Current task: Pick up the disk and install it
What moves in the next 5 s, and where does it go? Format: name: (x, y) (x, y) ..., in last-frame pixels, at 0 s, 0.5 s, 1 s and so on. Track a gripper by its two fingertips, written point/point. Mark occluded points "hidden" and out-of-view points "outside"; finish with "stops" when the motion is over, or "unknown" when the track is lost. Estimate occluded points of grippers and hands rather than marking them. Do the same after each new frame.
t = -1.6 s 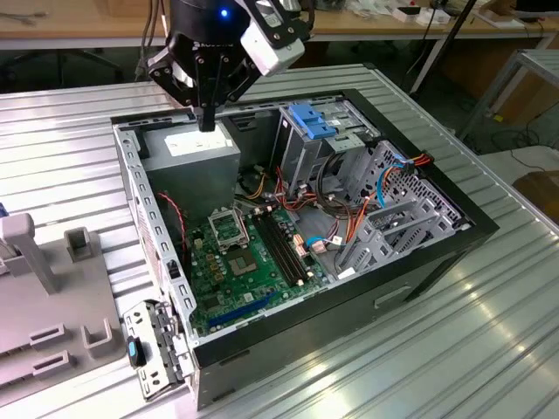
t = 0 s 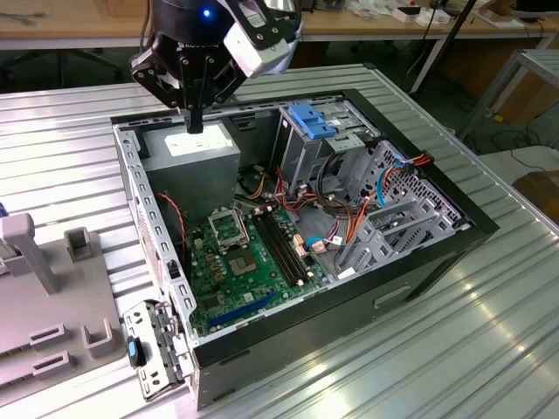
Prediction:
gripper: (199, 130)/(198, 130) (194, 130)/(194, 130) (187, 131)/(187, 132) (179, 133)/(178, 133) (170, 134)/(170, 134) (163, 136)/(163, 136) (157, 137)/(157, 137) (151, 138)/(150, 138) (145, 138)/(145, 139) (138, 140)/(137, 140) (131, 141)/(130, 141)

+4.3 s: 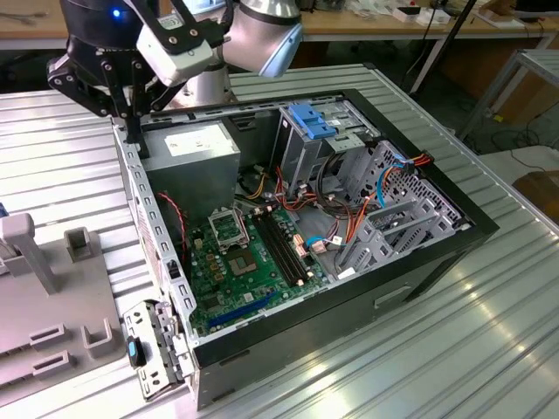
gripper: (141, 139)/(141, 139) (134, 140)/(133, 140) (127, 141)/(127, 142) (116, 143)/(116, 143) (108, 145)/(108, 145) (99, 146)/(99, 146) (91, 148)/(90, 148) (80, 149)/(79, 149) (62, 152)/(61, 152) (42, 153)/(41, 154) (21, 155)/(20, 155)

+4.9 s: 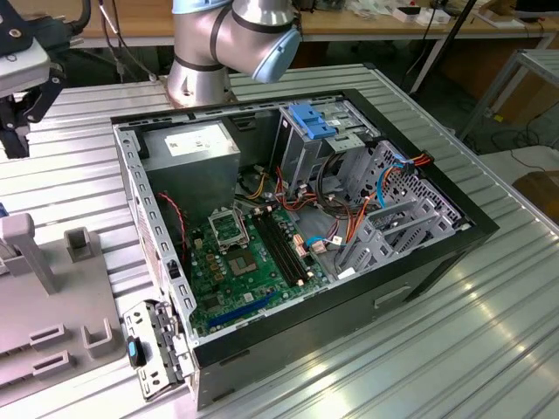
gripper: (25, 155)/(24, 155) (5, 155)/(4, 155) outside outside outside outside outside outside stops

